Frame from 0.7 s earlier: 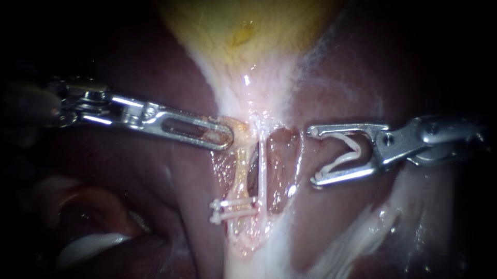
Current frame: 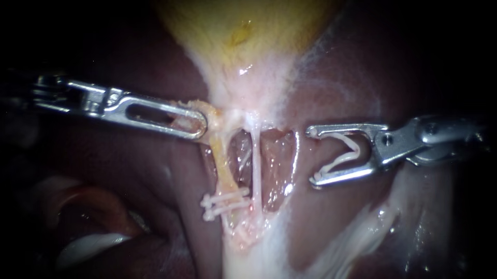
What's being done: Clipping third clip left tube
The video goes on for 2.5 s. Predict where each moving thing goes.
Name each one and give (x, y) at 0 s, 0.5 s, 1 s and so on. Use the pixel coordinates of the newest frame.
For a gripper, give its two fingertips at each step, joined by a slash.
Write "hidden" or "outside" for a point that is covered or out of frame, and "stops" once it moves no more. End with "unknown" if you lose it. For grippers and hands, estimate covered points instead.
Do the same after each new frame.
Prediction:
white surgical clip: (337, 154) (313, 161) (281, 167) (250, 174) (218, 180) (217, 164)
right gripper: (308, 132)/(311, 183) (285, 138)/(286, 190) (254, 147)/(256, 196) (223, 157)/(226, 202) (193, 166)/(196, 208) (193, 153)/(192, 185)

